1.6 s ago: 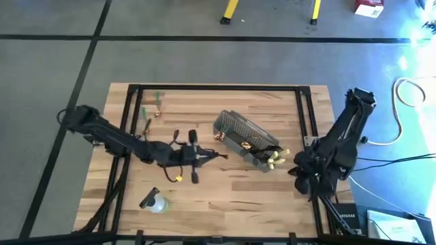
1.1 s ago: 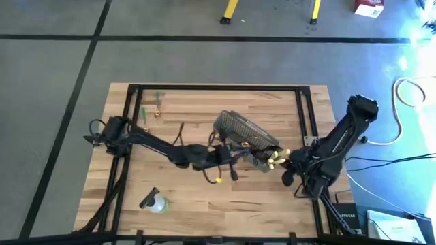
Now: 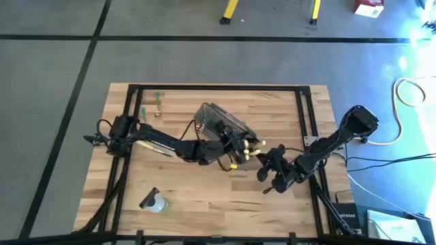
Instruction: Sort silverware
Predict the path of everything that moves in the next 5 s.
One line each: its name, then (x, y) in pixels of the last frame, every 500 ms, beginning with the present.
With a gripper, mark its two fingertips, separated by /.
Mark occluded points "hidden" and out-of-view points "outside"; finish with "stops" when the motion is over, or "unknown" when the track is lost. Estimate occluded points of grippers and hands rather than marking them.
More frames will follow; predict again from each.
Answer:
large green-handled copper spoon: (210, 132) (209, 132) (209, 132) (209, 131) (208, 130) (203, 123) (201, 116) (204, 113) stops
left gripper: (244, 140)/(245, 144) (242, 141)/(243, 144) (238, 141)/(239, 145) (222, 140)/(224, 146) (191, 141)/(190, 148) (174, 138)/(171, 149) (170, 139)/(168, 151) (166, 140)/(163, 151) (160, 141)/(156, 152) (154, 142)/(150, 152) (152, 143)/(148, 152)
right gripper: (258, 154)/(256, 157) (258, 154)/(256, 157) (258, 154)/(256, 157) (257, 157)/(255, 160) (258, 161)/(255, 166) stops

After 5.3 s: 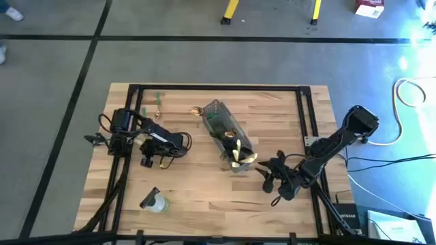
cream-handled knife: (151, 148) (151, 148) (151, 148) (151, 148) (151, 148) (151, 148) (152, 148) (152, 148) (151, 151) (157, 158) (166, 165)
left gripper: (153, 144)/(149, 153) (158, 145)/(154, 155) (158, 145)/(154, 155) (158, 145)/(154, 155) (156, 145)/(152, 154) (151, 146)/(150, 149) (151, 146)/(150, 148) (151, 146)/(150, 149) (151, 150)/(150, 152) (157, 156)/(155, 159) (165, 163)/(163, 165)
right gripper: (258, 163)/(254, 168) (258, 163)/(254, 168) (258, 163)/(254, 168) (258, 163)/(254, 168) (258, 163)/(255, 169) (258, 163)/(255, 169) (258, 163)/(255, 169) (258, 163)/(255, 169) (258, 163)/(255, 169) (258, 164)/(255, 169) (261, 183)/(262, 191)

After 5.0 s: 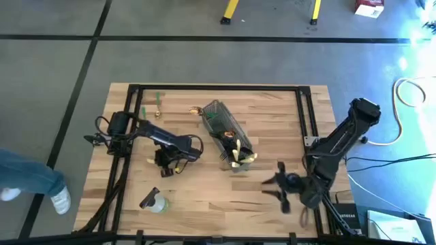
cream-handled knife: (166, 165) (171, 169) (173, 171) (174, 171) (174, 170) (180, 172) (190, 174) (200, 176) (199, 179) stops
left gripper: (165, 163)/(163, 165) (169, 167)/(168, 169) (171, 169)/(170, 172) (172, 169)/(171, 172) (172, 169)/(171, 172) (177, 171)/(177, 173) (185, 174)/(185, 177) (193, 177)/(193, 180) (188, 172)/(188, 175) (183, 167)/(183, 170) (183, 166)/(182, 169)
right gripper: (261, 183)/(262, 191) (244, 180)/(243, 188) (234, 178)/(233, 186) (232, 178)/(232, 187) (236, 179)/(236, 188) (234, 182)/(235, 190) (228, 186)/(229, 194) (223, 190)/(224, 199) (203, 183)/(204, 193) (188, 175)/(189, 187) (185, 175)/(187, 186)

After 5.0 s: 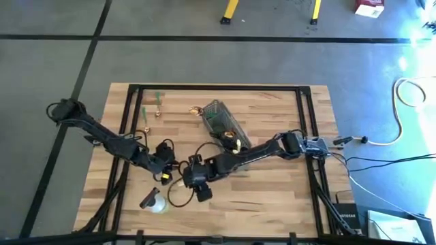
cream-handled knife: (197, 179) (196, 179) (196, 179) (196, 179) (195, 183) (193, 190) (198, 192) (217, 189) (229, 183) (244, 165) (244, 153)
left gripper: (183, 166)/(182, 169) (182, 165)/(181, 169) (181, 165)/(181, 169) (182, 163)/(180, 170) (181, 160)/(180, 168) (180, 156)/(181, 160) (179, 152)/(179, 156) stops
right gripper: (185, 175)/(187, 186) (183, 176)/(186, 187) (184, 180)/(185, 184) (184, 181)/(185, 184) (183, 185)/(184, 188) (182, 193)/(183, 196) (189, 193)/(190, 197) (210, 186)/(212, 194) (223, 179)/(224, 187) (239, 159)/(240, 167) (248, 146)/(244, 153)

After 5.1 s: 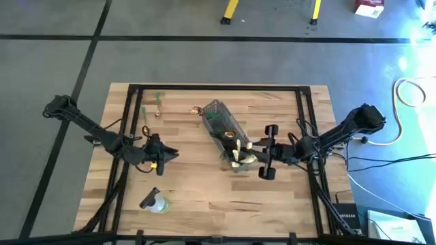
small green-handled spoon: (158, 105) (158, 105) (158, 105) (158, 105) (158, 105) (158, 105) (158, 105) (159, 105) (161, 106) (166, 107) (172, 108)
left gripper: (178, 150)/(179, 154) (178, 149)/(179, 154) (178, 149)/(179, 154) (176, 126)/(178, 129) (170, 116)/(170, 123) (165, 109)/(163, 118) (163, 108)/(161, 114) (161, 107)/(159, 111) (163, 107)/(161, 110) (167, 108)/(166, 111) (172, 109)/(172, 112)
right gripper: (250, 144)/(245, 150) (250, 148)/(246, 155) (248, 146)/(247, 156) (248, 147)/(247, 157) (250, 135)/(247, 144) (251, 125)/(247, 133) (250, 122)/(246, 129) (248, 118)/(244, 125) stops

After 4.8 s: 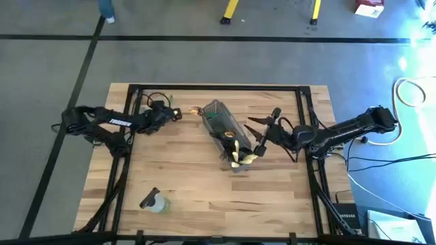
small green-handled spoon: (168, 108) (178, 108) (173, 108) (179, 106) (189, 105) (207, 109) (219, 108) (226, 107) stops
left gripper: (169, 109)/(168, 112) (177, 110)/(178, 112) (172, 110)/(174, 112) (177, 109)/(179, 111) (186, 108)/(187, 110) (204, 110)/(205, 112) (214, 108)/(215, 110) (221, 106)/(222, 109) stops
right gripper: (247, 117)/(244, 125) (247, 114)/(245, 122) (232, 129)/(233, 140) (238, 116)/(236, 124) (241, 108)/(237, 116) (234, 120)/(234, 128) (243, 106)/(242, 113) (240, 102)/(240, 110) (231, 105)/(232, 113) stops

